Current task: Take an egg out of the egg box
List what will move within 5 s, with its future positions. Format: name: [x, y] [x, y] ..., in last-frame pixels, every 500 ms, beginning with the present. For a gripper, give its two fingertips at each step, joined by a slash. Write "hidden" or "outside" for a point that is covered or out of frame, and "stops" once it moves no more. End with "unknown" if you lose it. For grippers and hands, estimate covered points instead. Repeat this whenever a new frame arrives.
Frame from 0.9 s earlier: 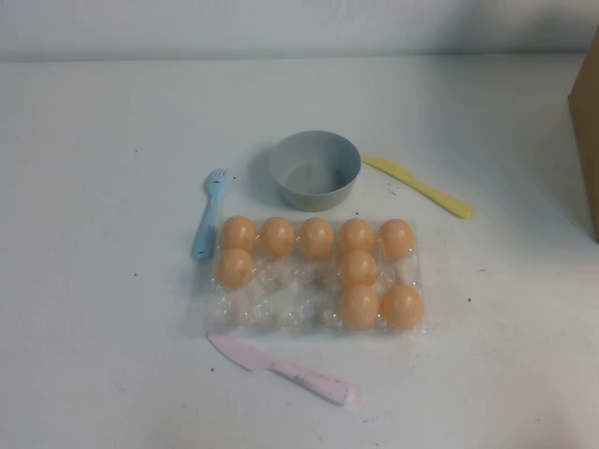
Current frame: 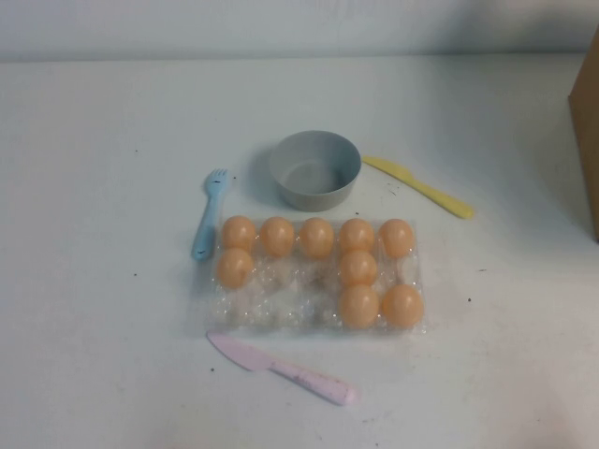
brown egg: [402, 306] [402, 306] [402, 306] [402, 306] [402, 306] [402, 306] [402, 306] [402, 306] [398, 300] [395, 293] [373, 253]
robot's right gripper: outside outside outside outside [591, 366]/[591, 366] [531, 268]/[531, 268] [438, 325]/[444, 279] [409, 316]/[413, 271] [403, 323]/[405, 280] [395, 321]/[397, 289] [382, 279]/[387, 248]

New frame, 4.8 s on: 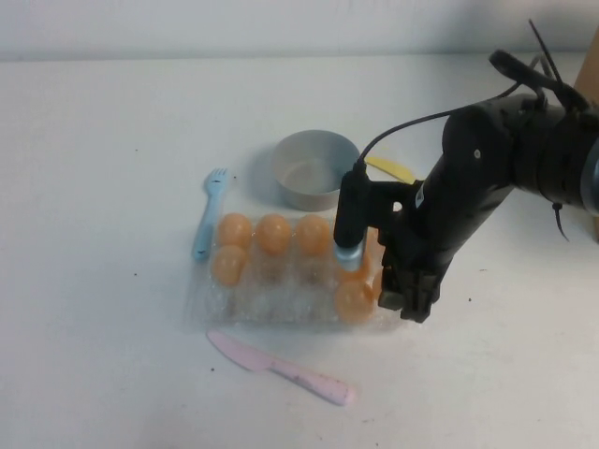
brown egg: [392, 289] [344, 199] [299, 141] [306, 154] [312, 166] [311, 181] [315, 181] [322, 182] [327, 183] stops
robot's right gripper: [389, 304]/[392, 272] [348, 192]/[358, 160] [292, 157]/[310, 133] [281, 131]/[304, 110] [294, 147]/[325, 120] [299, 92]/[301, 90] [292, 35]/[292, 35] [467, 136]/[467, 136] outside outside outside

